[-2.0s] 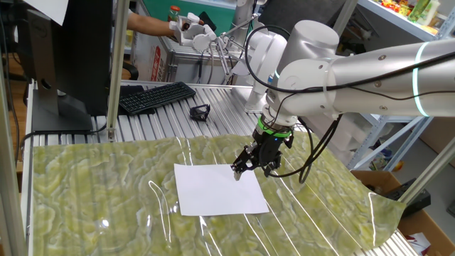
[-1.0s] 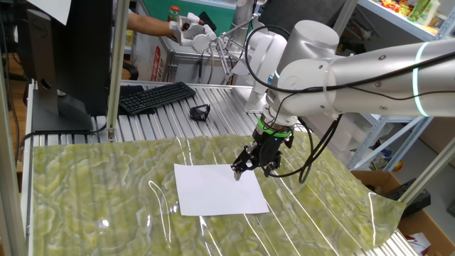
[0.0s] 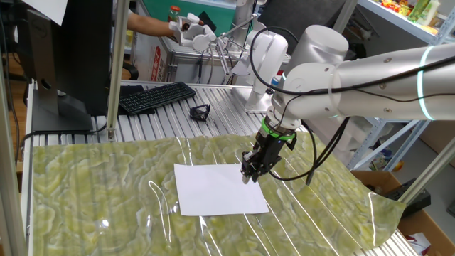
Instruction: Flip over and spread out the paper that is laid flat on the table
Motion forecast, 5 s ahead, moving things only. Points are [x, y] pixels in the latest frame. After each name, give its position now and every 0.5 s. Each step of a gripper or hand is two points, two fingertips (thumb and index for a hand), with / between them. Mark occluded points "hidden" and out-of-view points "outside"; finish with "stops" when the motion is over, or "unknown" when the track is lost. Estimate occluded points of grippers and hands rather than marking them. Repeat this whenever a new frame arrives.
human hand: [186, 26]/[183, 33] [186, 27]/[184, 33] [187, 28]/[185, 35] [187, 31]/[186, 38] [188, 35]/[188, 41] [189, 36]/[188, 43] [189, 36]/[188, 42] [190, 34]/[189, 41] [190, 34]/[189, 41] [188, 38]/[188, 44] [184, 42]/[184, 48]
gripper: [243, 183]/[251, 181] [248, 183]/[248, 183] [248, 185]/[248, 185] [247, 190]/[247, 190] [248, 191]/[248, 191] [246, 189]/[246, 189] [245, 181]/[245, 181] [245, 173]/[245, 173] stops

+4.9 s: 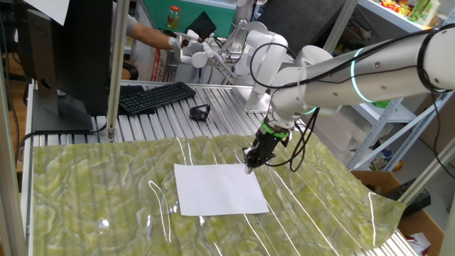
human hand: [185, 42]/[185, 48] [182, 42]/[182, 48] [180, 42]/[180, 48] [180, 46]/[180, 53] [179, 50]/[179, 57] [180, 49]/[180, 56] [183, 47]/[183, 54] [184, 45]/[183, 52] [185, 42]/[184, 49] [183, 40]/[183, 47] [182, 38]/[182, 45]

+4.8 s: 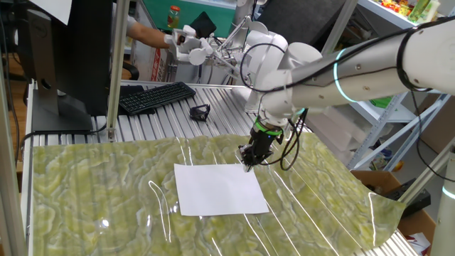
gripper: [242, 171]/[247, 171] [244, 170]/[244, 170] [244, 170]/[244, 170] [242, 171]/[242, 171] [237, 165]/[237, 165] [241, 161]/[241, 161] [240, 159]/[240, 159] [241, 157]/[241, 157] [241, 157]/[241, 157] [239, 157]/[240, 157] [236, 157]/[245, 158]

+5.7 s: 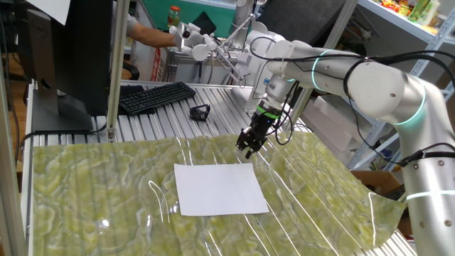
gripper: [235, 157]/[245, 158] [236, 158]/[243, 159] [233, 161]/[244, 163] [233, 161]/[244, 163] [233, 163]/[244, 165] [232, 167]/[244, 169] [231, 168]/[243, 170] [234, 170]/[241, 171] [236, 170]/[238, 170] [238, 169]/[238, 169] [240, 162]/[240, 162]

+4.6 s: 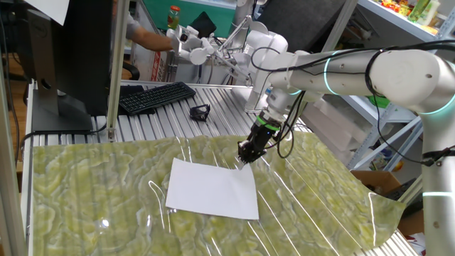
white paper sheet: [213, 190] [218, 188] [224, 182] [232, 177] [240, 171] [244, 168] [249, 165] stops
human hand: [184, 37]/[183, 44] [186, 30]/[185, 37] [187, 26]/[186, 33] [188, 17]/[187, 25] [189, 12]/[188, 19] [190, 11]/[189, 18] [191, 10]/[190, 17] [187, 11]/[187, 18] [181, 14]/[181, 21] [178, 21]/[178, 28] [179, 25]/[179, 32]
gripper: [238, 167]/[238, 167] [241, 161]/[241, 161] [246, 151]/[246, 151] [249, 143]/[249, 143] [253, 133]/[253, 133] [257, 128]/[257, 128] stops

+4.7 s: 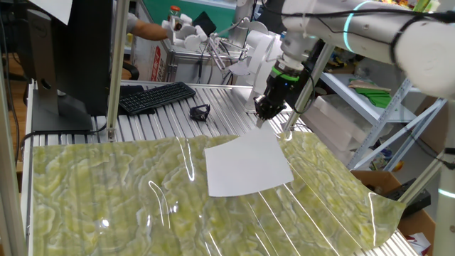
white paper sheet: [249, 163] [248, 162] [251, 160] [261, 153] [268, 149] [267, 147] [270, 142] [281, 139] [280, 149] [269, 157] [255, 167]
human hand: [178, 26]/[178, 33] [179, 25]/[179, 32] [181, 23]/[181, 30] [182, 17]/[182, 24] [182, 13]/[182, 20] [184, 11]/[184, 19] [185, 11]/[185, 18] [187, 12]/[186, 19] [179, 21]/[179, 28] [172, 25]/[172, 33] [166, 30]/[166, 37]
gripper: [257, 127]/[257, 127] [257, 127]/[257, 127] [263, 122]/[263, 122] [269, 112]/[269, 112] [271, 110]/[271, 110] [274, 106]/[274, 106] [276, 103]/[276, 103] [279, 101]/[279, 101] [270, 116]/[270, 116] [252, 130]/[252, 130] [243, 142]/[243, 142]

